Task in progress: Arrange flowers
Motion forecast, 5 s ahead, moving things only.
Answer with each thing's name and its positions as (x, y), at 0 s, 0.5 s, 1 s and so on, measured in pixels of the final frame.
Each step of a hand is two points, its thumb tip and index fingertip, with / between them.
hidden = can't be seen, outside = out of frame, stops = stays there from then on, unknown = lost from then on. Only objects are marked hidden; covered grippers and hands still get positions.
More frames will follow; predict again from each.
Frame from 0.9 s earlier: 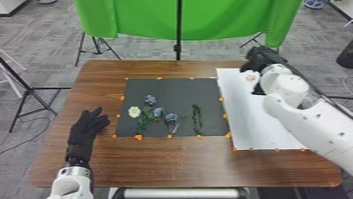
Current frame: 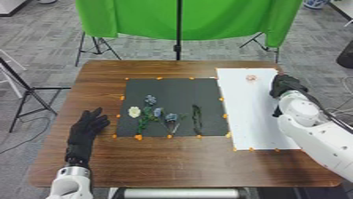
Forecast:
pale peach flower head: hidden hidden (216, 88) (200, 99) (197, 110) stops
right robot hand: (271, 93)/(275, 80) (274, 93)/(272, 88) (227, 91)/(225, 86) (202, 100)/(199, 96) (198, 112)/(195, 107) (199, 112)/(195, 107) (200, 110)/(196, 105) (202, 107)/(199, 101) (212, 97)/(210, 89) (237, 82)/(239, 72) (246, 84)/(248, 76)

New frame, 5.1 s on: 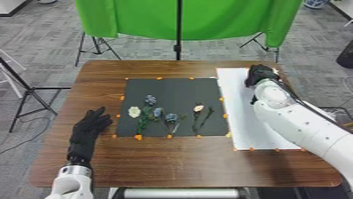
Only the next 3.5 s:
pink flower head: hidden (243, 83) (219, 105) (208, 116) stops
left robot hand: (112, 121)/(109, 116) (112, 121)/(109, 116) (112, 121)/(109, 116) (112, 121)/(109, 116) (112, 122)/(109, 116) (112, 122)/(109, 116) (111, 121)/(109, 116) (108, 112)/(105, 107)
right robot hand: (247, 86)/(249, 78) (244, 86)/(243, 81) (221, 107)/(219, 102) (210, 118)/(207, 113) (210, 118)/(208, 111) (207, 118)/(209, 106) (248, 82)/(240, 72) (252, 90)/(255, 81)

